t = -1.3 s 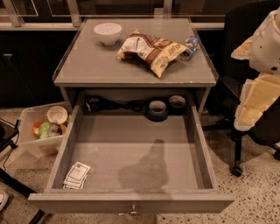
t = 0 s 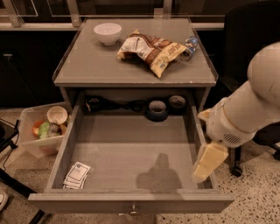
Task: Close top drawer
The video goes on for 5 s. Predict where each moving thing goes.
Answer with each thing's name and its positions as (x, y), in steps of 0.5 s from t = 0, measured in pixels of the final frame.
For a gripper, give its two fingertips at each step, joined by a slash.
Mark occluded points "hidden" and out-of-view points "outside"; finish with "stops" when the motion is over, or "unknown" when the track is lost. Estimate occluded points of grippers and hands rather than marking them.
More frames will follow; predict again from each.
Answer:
gray wooden drawer: (134, 152) (134, 152) (134, 152) (134, 152) (134, 152) (134, 147) (134, 138) (135, 133) (135, 125) (135, 119) (135, 118)
white gripper with yellow fingers: (199, 115)/(196, 180) (186, 132)/(180, 195) (178, 143)/(170, 205) (172, 150)/(164, 209) (168, 152)/(160, 207) (163, 160)/(159, 197) (161, 163)/(158, 181) (162, 152)/(157, 171) (163, 144)/(159, 156) (164, 139)/(161, 145) (165, 139)/(161, 147)

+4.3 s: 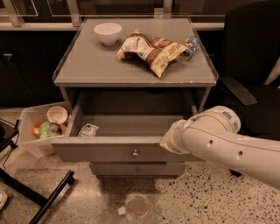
gray wooden drawer: (135, 119) (135, 118) (135, 117) (135, 116) (135, 116) (135, 116) (135, 114) (135, 111) (136, 108) (136, 103) (136, 101)
white gripper with yellow fingers: (163, 139)/(161, 144) (165, 139)/(161, 146) (166, 139)/(162, 148) (167, 140)/(162, 149) (166, 143)/(162, 152) (163, 143)/(158, 151) (159, 139)/(155, 154) (157, 134)/(153, 157) (154, 129)/(150, 161) (154, 119)/(149, 160) (150, 118)/(146, 157)

